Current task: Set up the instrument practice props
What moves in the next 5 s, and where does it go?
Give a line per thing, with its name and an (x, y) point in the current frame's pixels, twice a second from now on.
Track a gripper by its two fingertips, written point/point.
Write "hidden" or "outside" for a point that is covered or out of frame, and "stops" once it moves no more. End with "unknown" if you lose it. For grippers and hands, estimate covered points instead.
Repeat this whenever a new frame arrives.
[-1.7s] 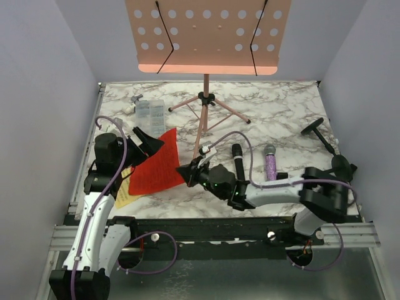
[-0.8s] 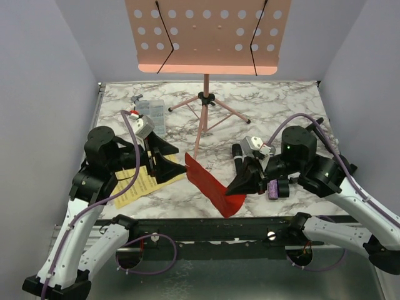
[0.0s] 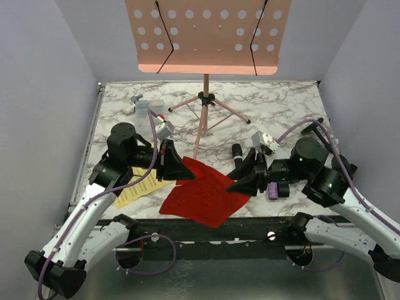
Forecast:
red sheet music: (205, 193) (211, 183) (217, 173) (216, 121) (215, 70) (214, 41) (213, 36) (213, 33) (211, 32) (206, 31) (205, 32)
robot's left gripper: (195, 176)/(195, 176) (195, 163)/(195, 163) (195, 153)/(195, 153) (184, 123)/(192, 125) (159, 94)/(177, 87) (152, 54)/(170, 44) (162, 40)/(175, 34) (163, 36)/(171, 33) (168, 35)/(171, 34) stops
robot's right gripper: (226, 187)/(225, 177) (223, 190)/(225, 173) (237, 177)/(237, 171) (240, 149)/(240, 149) (238, 70)/(238, 70) (239, 29)/(239, 29) (237, 23)/(237, 23) (239, 17)/(239, 17) (235, 13)/(235, 13) stops

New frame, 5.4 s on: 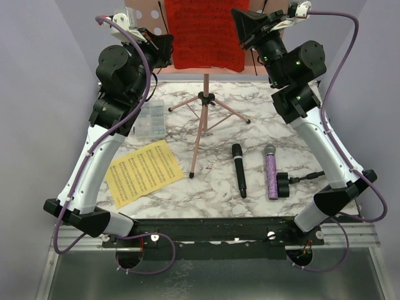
red sheet music: (207, 31) (199, 33) (188, 33) (180, 31) (174, 31) (170, 31) stops
robot's left gripper: (169, 35)/(169, 35) (170, 35)/(170, 35) (170, 35)/(170, 35) (170, 35)/(170, 35) (171, 35)/(171, 35) (171, 36)/(171, 36) (171, 36)/(171, 36) (168, 37)/(173, 36) (158, 47)/(170, 44) (139, 86)/(160, 83) (153, 158)/(172, 150)
robot's right gripper: (233, 8)/(233, 8) (223, 15)/(223, 15) (212, 12)/(212, 12) (203, 10)/(203, 10) (196, 11)/(196, 11) (194, 10)/(194, 10) (193, 10)/(193, 10) (193, 10)/(193, 10) (192, 10)/(192, 10) (203, 26)/(218, 16) (206, 161)/(214, 153)

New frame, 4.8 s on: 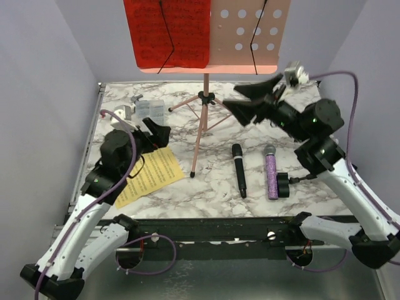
yellow sheet music: (143, 173) (143, 173) (143, 173) (143, 173) (143, 173) (141, 170) (141, 168) (151, 166) (164, 163) (178, 165) (198, 184)
robot's left gripper: (149, 131)/(169, 126) (142, 167)/(156, 152) (136, 183)/(143, 163) (136, 183)/(142, 163) (136, 183)/(141, 163) (138, 182)/(142, 162) (138, 181)/(143, 161) (138, 181)/(143, 161) (138, 180)/(144, 161) (146, 141)/(157, 130) (188, 158)/(189, 172)
robot's right gripper: (222, 99)/(233, 86) (191, 178)/(201, 172) (163, 155)/(176, 152) (166, 158)/(181, 155) (159, 162)/(172, 160) (157, 170)/(170, 170) (155, 158)/(166, 162) (156, 150)/(164, 153) (165, 157)/(165, 157) (191, 154)/(191, 154) (224, 191)/(224, 191)

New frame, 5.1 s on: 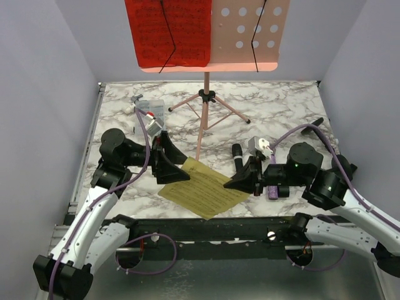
yellow sheet music: (204, 189) (213, 176) (206, 179) (199, 173) (188, 153) (188, 131) (185, 86) (190, 47) (198, 38) (202, 35) (209, 34)
robot's left gripper: (191, 162)/(190, 177) (197, 174)/(196, 178) (197, 170)/(198, 171) (195, 166)/(195, 166) (184, 154)/(184, 154) (177, 133)/(177, 133) (171, 86)/(171, 86) (174, 34)/(174, 34) (184, 21)/(184, 21) (186, 16)/(186, 16) (190, 10)/(190, 10)
robot's right gripper: (224, 183)/(224, 183) (232, 170)/(232, 170) (231, 169)/(231, 169) (236, 158)/(245, 151) (265, 148)/(277, 151) (286, 109)/(294, 117) (315, 62)/(317, 65) (291, 35)/(291, 37) (272, 23)/(272, 24) (257, 23)/(257, 23) (255, 21)/(255, 21)

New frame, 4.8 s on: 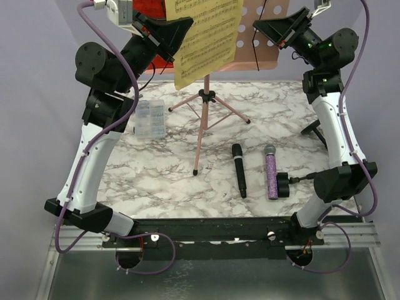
yellow sheet music: (204, 35) (215, 32) (226, 30) (239, 32) (241, 30) stops
robot's left gripper: (189, 16)/(189, 16) (194, 5)/(194, 5) outside (220, 3)/(220, 3) (221, 0)/(221, 0) (224, 2)/(225, 2) (224, 2)/(224, 2) (223, 0)/(224, 1) outside/(225, 2) outside/(223, 4) (192, 0)/(209, 12)
robot's right gripper: (255, 22)/(255, 22) (255, 22)/(255, 22) (254, 24)/(254, 24) (253, 25)/(253, 25) (251, 25)/(251, 25) (249, 25)/(249, 25) (249, 25)/(249, 25) (247, 25)/(247, 25) (248, 25)/(248, 25) (248, 27)/(249, 25) (255, 38)/(262, 32)

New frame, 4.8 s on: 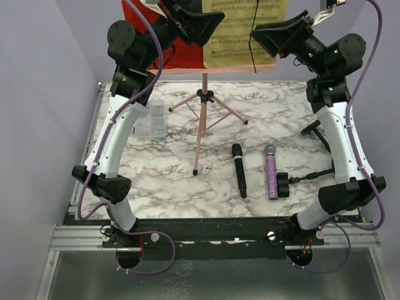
red sheet music: (168, 32) (168, 32) (168, 32) (168, 31) (169, 29) (169, 26) (169, 21) stops
yellow sheet music: (242, 31) (242, 31) (242, 31) (242, 31) (241, 29) (239, 28) (236, 26) stops
pink tripod music stand: (205, 71) (205, 71) (205, 71) (205, 71) (205, 69) (205, 65) (204, 61) stops
robot's left gripper: outside/(220, 10) (175, 57)/(191, 69) (161, 118)/(181, 120) (140, 120)/(162, 119) (142, 120)/(164, 119) (142, 120)/(163, 119) (142, 120)/(164, 119) (142, 120)/(164, 119) (162, 125)/(180, 127) (176, 141)/(189, 139) (193, 144)/(199, 142)
robot's right gripper: (251, 31)/(256, 27) (255, 107)/(263, 98) (209, 171)/(218, 168) (192, 162)/(200, 158) (189, 159)/(194, 158) (183, 147)/(186, 147) (174, 138)/(178, 138) (176, 141)/(193, 136) (228, 125)/(239, 119) (229, 106)/(234, 97) (226, 107)/(230, 101)

